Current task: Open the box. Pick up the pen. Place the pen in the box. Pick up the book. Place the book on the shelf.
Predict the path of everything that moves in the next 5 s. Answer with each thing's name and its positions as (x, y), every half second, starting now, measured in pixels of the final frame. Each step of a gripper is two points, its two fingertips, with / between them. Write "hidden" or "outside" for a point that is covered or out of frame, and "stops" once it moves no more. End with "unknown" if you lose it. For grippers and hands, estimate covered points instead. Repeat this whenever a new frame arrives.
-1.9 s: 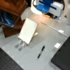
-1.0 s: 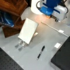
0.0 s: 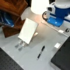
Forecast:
gripper: (55, 26)/(66, 31) (54, 32)/(65, 36) (51, 37)/(62, 39) (51, 41)/(60, 41) (55, 43)/(63, 42) (56, 43)/(64, 41) (57, 44)/(63, 42) (57, 47)/(63, 45) (57, 48)/(63, 46) stops

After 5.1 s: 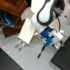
black box lid with white tab: (64, 56) (64, 56) (64, 56) (64, 56) (64, 56) (64, 56) (64, 56) (64, 56) (65, 55) (66, 56) (67, 57)
gripper: (57, 48)/(63, 46) (57, 47)/(63, 45) (57, 47)/(63, 45) (58, 47)/(63, 45) (58, 47)/(63, 45) (59, 46)/(62, 45) (61, 46)/(61, 46) (60, 46)/(61, 46) (61, 44)/(62, 43) (65, 42)/(66, 42) (68, 42)/(69, 42)

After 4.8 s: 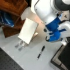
black box lid with white tab: (66, 56) (68, 59) (69, 62) hidden hidden hidden hidden hidden hidden hidden hidden
gripper: (67, 42)/(68, 42) outside outside outside outside outside outside outside outside outside outside

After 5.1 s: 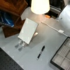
gripper: outside outside outside (64, 40)/outside (53, 35)/(67, 38) (46, 31)/(58, 35) (40, 35)/(52, 35) (36, 39)/(48, 37) (36, 43)/(47, 39) (35, 46)/(45, 42) (35, 49)/(45, 46)

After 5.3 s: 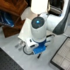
black pen: (41, 53) (41, 53) (41, 53) (41, 53) (41, 53) (41, 52) (40, 52) (42, 49) (44, 45) (47, 43) (51, 43)
gripper: (36, 50)/(45, 47) (36, 50)/(46, 47) (36, 51)/(45, 49) (36, 52)/(45, 50) (36, 53)/(45, 51) (37, 53)/(43, 52) (40, 53)/(41, 53) (41, 50)/(42, 50) (44, 46)/(45, 45) (46, 43)/(48, 44) (50, 43)/(51, 43)

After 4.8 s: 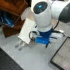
black pen: (49, 42) (55, 45) (65, 49) (69, 54) (69, 58) (69, 58) (69, 57) (69, 57) stops
gripper: (48, 42)/(49, 42) (54, 44)/(56, 45) (64, 49)/(66, 50) (68, 53)/(69, 54) outside outside (69, 56)/outside (69, 55)/outside (66, 54)/outside (64, 51)/outside (61, 43)/outside

